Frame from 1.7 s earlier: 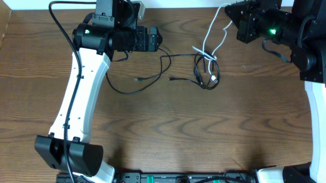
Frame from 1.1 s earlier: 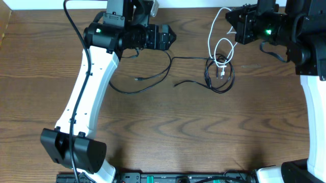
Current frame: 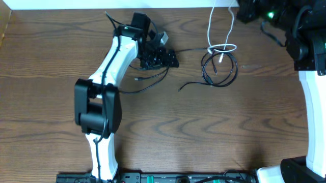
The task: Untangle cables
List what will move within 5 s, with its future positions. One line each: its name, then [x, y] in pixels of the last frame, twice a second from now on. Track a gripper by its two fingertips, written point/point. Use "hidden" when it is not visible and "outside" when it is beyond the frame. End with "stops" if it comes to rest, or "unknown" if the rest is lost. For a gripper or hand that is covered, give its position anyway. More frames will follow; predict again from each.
white cable: [221, 35] [254, 29] [287, 24] [311, 28] hidden [322, 41] [322, 41] hidden hidden [322, 41] [322, 41]
long black cable: [167, 68] [171, 69] [176, 70] [178, 70] [178, 70] [178, 70] [178, 70] [178, 70] [178, 70] [178, 70] [179, 63]
short black cable: [216, 70] [220, 73] [224, 76] [226, 78] stops
robot's left gripper: [161, 68]/[178, 66] [161, 79]/[177, 76] [152, 75]/[169, 74] [137, 48]/[158, 50] [133, 42]/[156, 45] [133, 43]/[156, 45] [133, 43]/[156, 45] [133, 44]/[156, 46] stops
robot's right gripper: outside outside outside outside outside outside [304, 23]/outside [251, 36]/[279, 35] [224, 74]/[241, 62] [223, 74]/[226, 71] [220, 47]/[220, 47]

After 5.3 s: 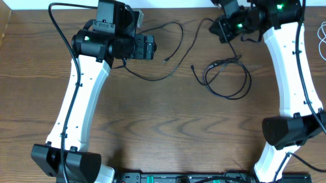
long black cable: [180, 55] [178, 47] [191, 43] [206, 43] [214, 52] [210, 58] [211, 58] [215, 58] [223, 59] [240, 71] [257, 82]
short black cable: [225, 79] [220, 76] [216, 71] [216, 72] [221, 76] [221, 76] [221, 76] [221, 76] [221, 76] [223, 76] [225, 76]
robot's left gripper: [132, 45]/[155, 47] [139, 43]/[161, 44] [145, 43]/[166, 44] [145, 44]/[166, 44] [146, 49]/[166, 49] stops
robot's right gripper: [208, 28]/[208, 28] [193, 10]/[193, 10] outside outside outside [240, 12]/[240, 12] [247, 11]/[247, 11] [256, 13]/[256, 13] [287, 5]/[287, 5] outside outside

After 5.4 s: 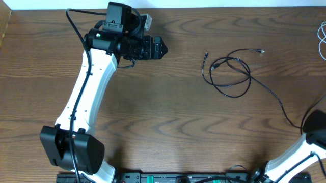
long black cable: [271, 91] [275, 96] [279, 101] [283, 104] [283, 104] [285, 104] [299, 100] [307, 107] [308, 104] stops
robot's left gripper: [146, 50]/[166, 50] [146, 50]/[166, 50] [146, 50]/[166, 50] [146, 50]/[166, 50] [146, 50]/[166, 50] [146, 50]/[166, 50] [146, 50]/[166, 50] [146, 51]/[166, 50] [146, 50]/[166, 50] [144, 50]/[165, 50] [128, 53]/[151, 52]
robot's right gripper: outside outside [289, 42]/[312, 45] [238, 63]/[250, 57] [228, 74]/[238, 69] [232, 71]/[232, 71] [292, 26]/[292, 26] outside [324, 47]/outside [272, 47]/[297, 53] [246, 69]/[262, 70]

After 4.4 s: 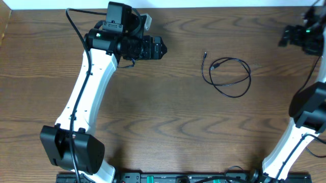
short black cable: [227, 76] [227, 76] [227, 76] [225, 79] [218, 82] [303, 45] [315, 68] [323, 79] hidden hidden [325, 81]
robot's left gripper: [146, 50]/[166, 50] [131, 53]/[153, 53] [119, 53]/[142, 52] [119, 53]/[142, 52] [119, 53]/[142, 52] [119, 53]/[142, 51] [119, 53]/[142, 51] [119, 53]/[142, 51] [119, 49]/[142, 49] [120, 46]/[144, 52] [119, 46]/[143, 53]
robot's right gripper: [279, 45]/[305, 52] [249, 65]/[266, 67] [243, 80]/[254, 81] [244, 81]/[245, 82] [240, 69]/[240, 69] [322, 18]/[322, 18] outside outside [287, 31]/[316, 35] [266, 31]/[298, 29] [276, 42]/[313, 38]

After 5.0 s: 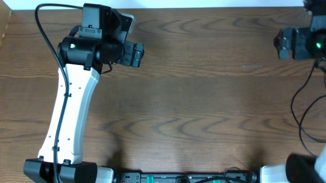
robot's left gripper: [119, 46]/[143, 53] [119, 46]/[143, 53] [119, 46]/[143, 53] [118, 45]/[142, 53] [118, 46]/[142, 53] [118, 46]/[142, 53] [118, 46]/[142, 53] [118, 45]/[142, 53] [113, 44]/[138, 52] [93, 53]/[120, 60] [92, 87]/[118, 92]
robot's right gripper: [276, 42]/[313, 38] [280, 57]/[320, 54] [280, 37]/[319, 33] [255, 54]/[290, 47] [244, 93]/[276, 88] [238, 103]/[267, 98] stops

